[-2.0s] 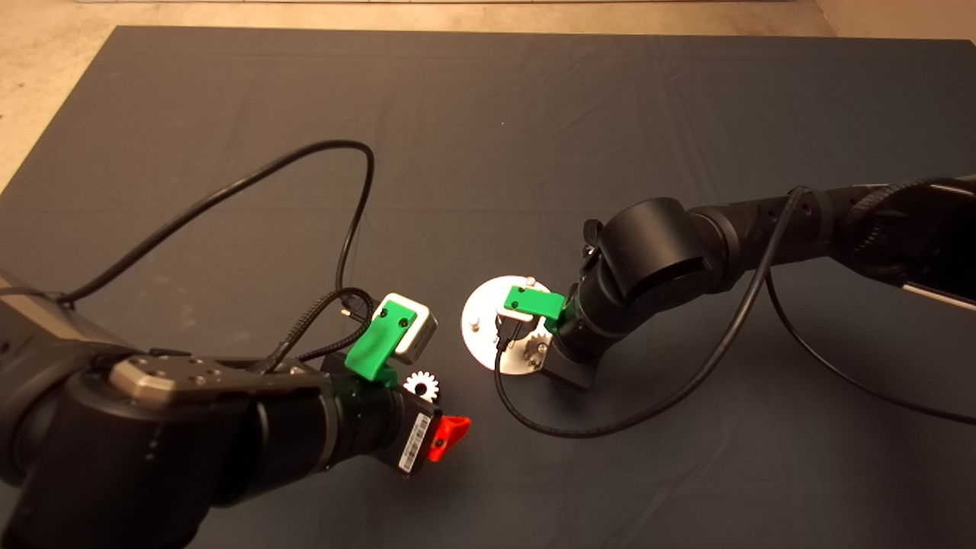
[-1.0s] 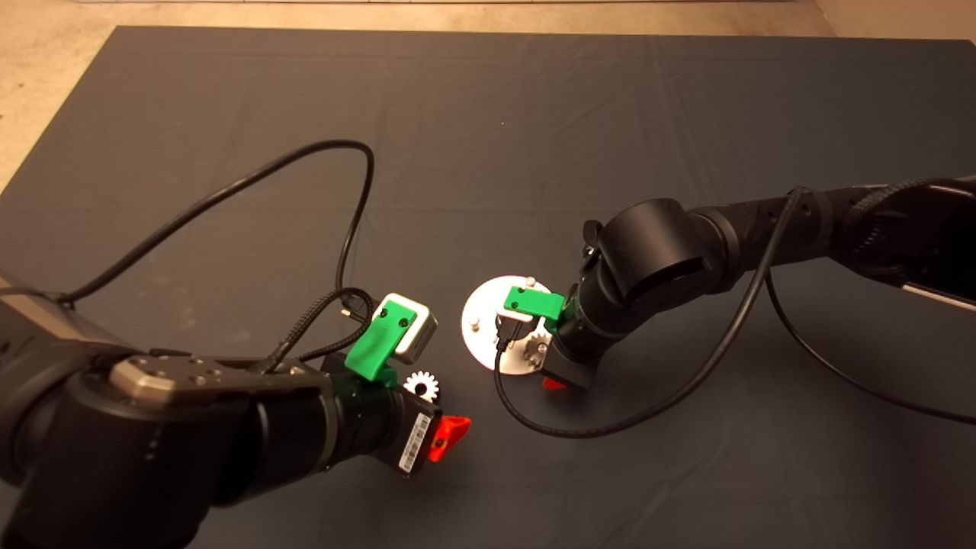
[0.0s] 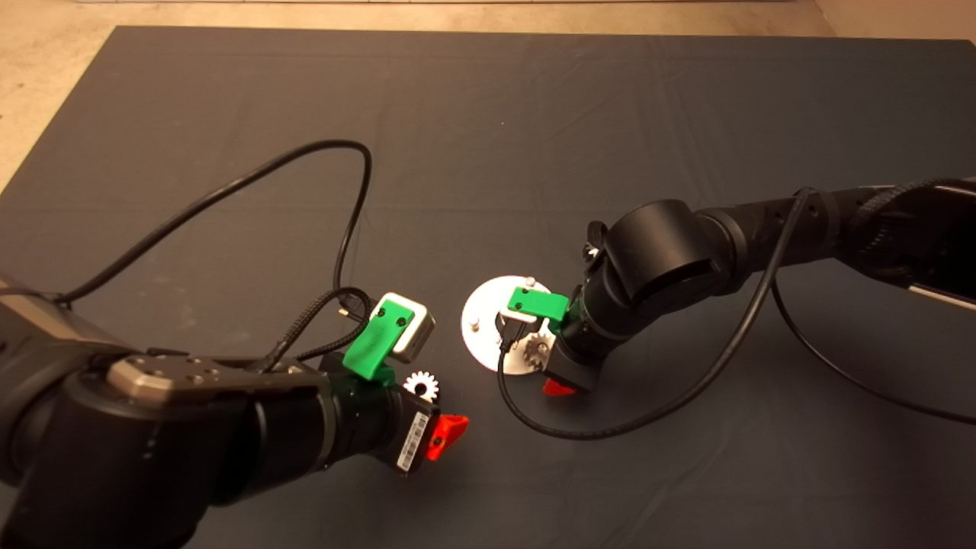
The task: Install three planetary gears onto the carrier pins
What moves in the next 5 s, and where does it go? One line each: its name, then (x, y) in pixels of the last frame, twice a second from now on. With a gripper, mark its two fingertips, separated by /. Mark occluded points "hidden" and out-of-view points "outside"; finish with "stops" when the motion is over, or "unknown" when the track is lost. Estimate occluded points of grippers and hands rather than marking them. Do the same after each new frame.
robot's right gripper: (548, 385)/(566, 338) (546, 372)/(568, 327) (560, 333)/(586, 291) (593, 297)/(623, 261) (574, 265)/(607, 239) (598, 269)/(632, 241) (599, 269)/(633, 241) (591, 250)/(626, 229) (590, 256)/(624, 234) stops

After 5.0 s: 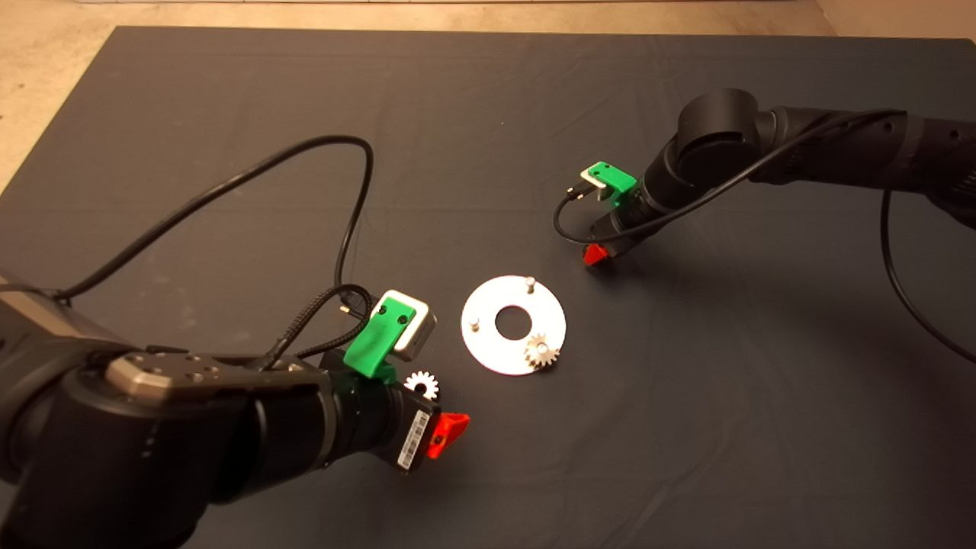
robot's right gripper: (590, 259)/(623, 238) (588, 262)/(617, 242) (591, 260)/(614, 244) (593, 258)/(611, 246) (593, 258)/(609, 247) (593, 257)/(609, 247) (594, 257)/(608, 247) (591, 256)/(605, 246) (589, 246)/(602, 233) (601, 270)/(612, 253) (605, 265)/(617, 249)

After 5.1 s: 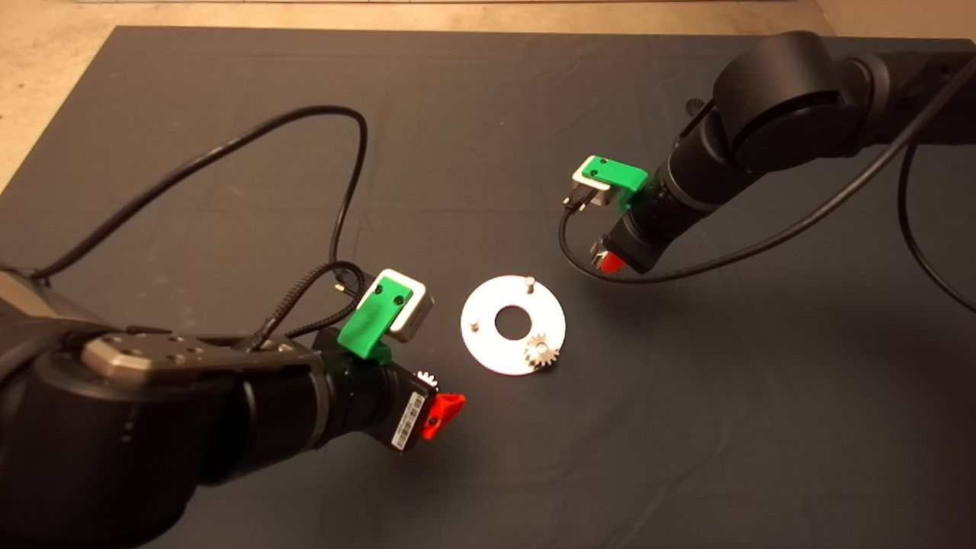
silver planetary gear: (607, 253) (571, 268) (560, 278) (529, 287) (528, 294) (529, 284) (532, 279) stops
robot's left gripper: (385, 360)/(453, 397) (381, 349)/(449, 389) (380, 347)/(448, 388) (379, 346)/(448, 386) stops
robot's right gripper: (607, 263)/(619, 247) (572, 270)/(583, 254) (562, 288)/(573, 270) (530, 294)/(540, 277) (526, 302)/(535, 285) (530, 290)/(539, 273) (532, 285)/(541, 268) stops

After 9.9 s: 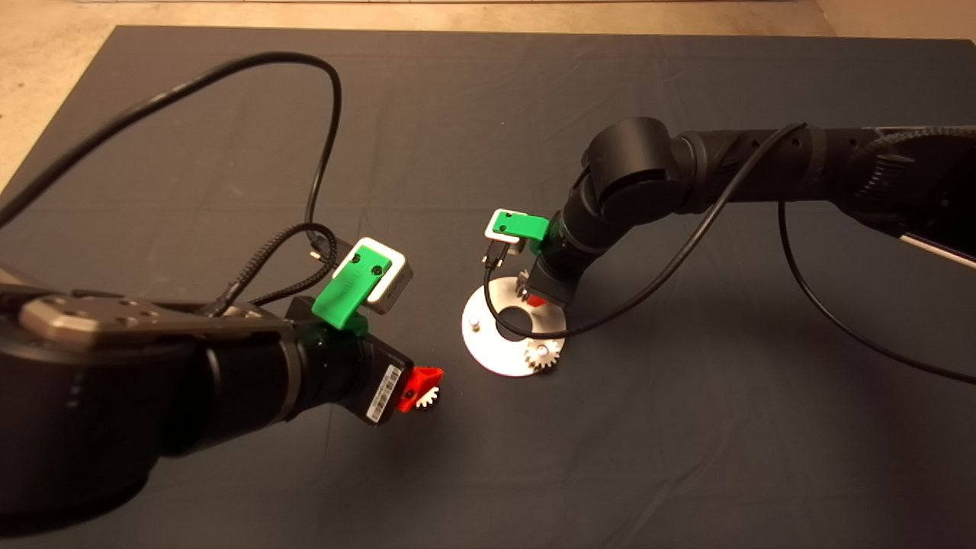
robot's left gripper: (361, 330)/(430, 369) (361, 330)/(430, 369) (360, 330)/(429, 369) (361, 330)/(430, 369) (361, 334)/(429, 375) (360, 335)/(427, 379) (364, 375)/(427, 421) (377, 398)/(437, 445) (386, 398)/(442, 443) (384, 387)/(439, 430) (382, 378)/(435, 420)
robot's right gripper: (531, 298)/(543, 269) (527, 308)/(543, 267) (538, 292)/(557, 251) (693, 288)/(722, 247) (728, 433)/(757, 389) (718, 457)/(747, 412) (718, 433)/(749, 390) stops

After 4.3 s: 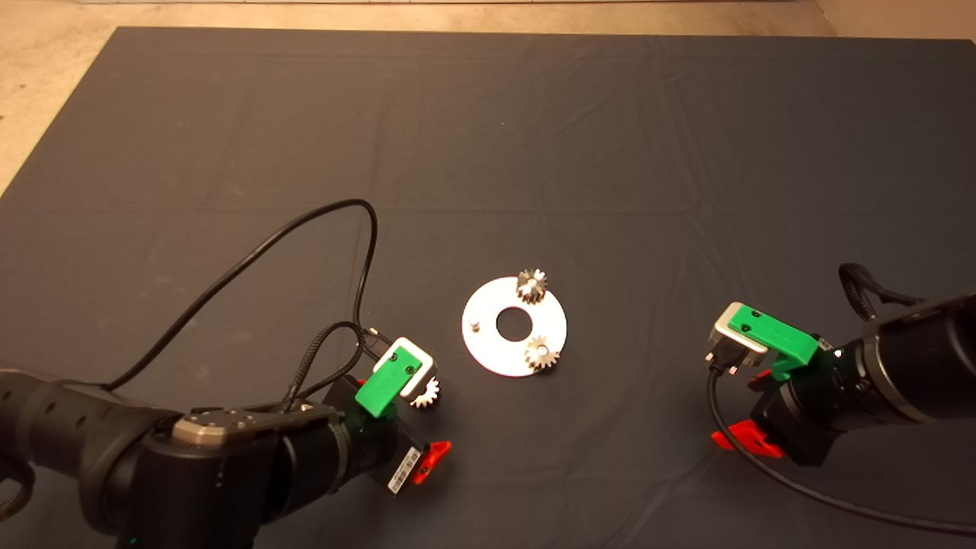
robot's left gripper: (386, 396)/(441, 440) (383, 383)/(437, 426) (380, 377)/(433, 419) (381, 375)/(432, 414) (387, 375)/(431, 408) (391, 373)/(429, 402) (398, 374)/(428, 398) (402, 377)/(426, 395) (405, 378)/(425, 394) (407, 381)/(425, 395) (415, 386)/(432, 399)
robot's right gripper: (719, 433)/(750, 389) (719, 433)/(751, 389) (721, 433)/(752, 389) (722, 432)/(753, 389) (722, 433)/(753, 389) (722, 433)/(753, 389) (723, 432)/(755, 389) (729, 431)/(761, 389) (735, 431)/(768, 389) (742, 430)/(775, 389) (742, 430)/(775, 389)

